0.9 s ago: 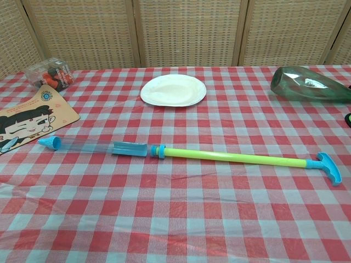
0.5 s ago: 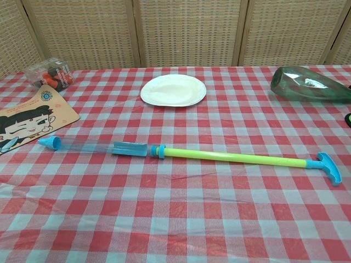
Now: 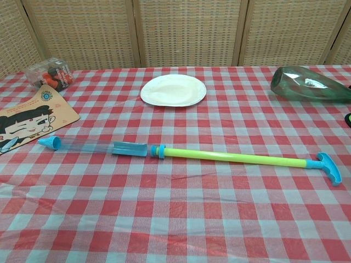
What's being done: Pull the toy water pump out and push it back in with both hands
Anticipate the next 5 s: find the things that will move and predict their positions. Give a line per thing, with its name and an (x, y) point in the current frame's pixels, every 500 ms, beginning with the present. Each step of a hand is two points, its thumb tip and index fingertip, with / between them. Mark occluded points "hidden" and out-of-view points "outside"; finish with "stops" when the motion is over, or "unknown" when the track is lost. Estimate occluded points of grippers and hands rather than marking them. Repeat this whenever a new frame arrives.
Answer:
green and blue toy water pump: (190, 155) (190, 155) (190, 155) (190, 155) (190, 155) (187, 148) (186, 122) (188, 98) (190, 85) (190, 82) (191, 82)
left hand: outside outside outside outside outside outside outside outside (7, 74)/(21, 46) (20, 78)/(32, 60) (26, 84)/(38, 68)
right hand: outside outside (329, 155)/(324, 135) (313, 167)/(310, 152) (311, 170)/(310, 161) (310, 156)/(310, 146) (300, 126)/(301, 116) (298, 100)/(299, 90) (302, 87)/(303, 77) (303, 83)/(304, 75) (304, 82)/(305, 74)

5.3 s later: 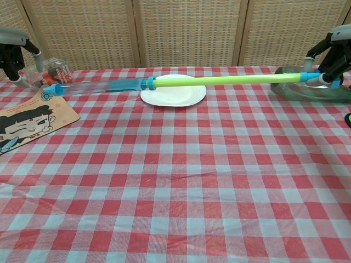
green and blue toy water pump: (192, 82) (189, 82) (186, 81) (183, 82) (180, 86) (176, 88) (172, 89) (170, 92) (169, 94) (192, 136) (198, 148)
left hand: (29, 87)/(41, 71) (42, 91)/(54, 76) (51, 95)/(61, 83) (54, 96)/(60, 87) (62, 97)/(68, 86) (78, 97)/(84, 85) (87, 96)/(92, 84) (95, 98)/(100, 86) (100, 102)/(106, 89) (94, 109)/(113, 76) (70, 96)/(92, 49)
right hand: (306, 82)/(307, 73) (306, 82)/(307, 73) (305, 81)/(305, 72) (301, 82)/(301, 73) (290, 89)/(288, 81) (270, 93)/(269, 84) (254, 96)/(254, 86) (245, 101)/(246, 91) (242, 103)/(243, 93) (270, 126)/(249, 90) (300, 118)/(273, 65)

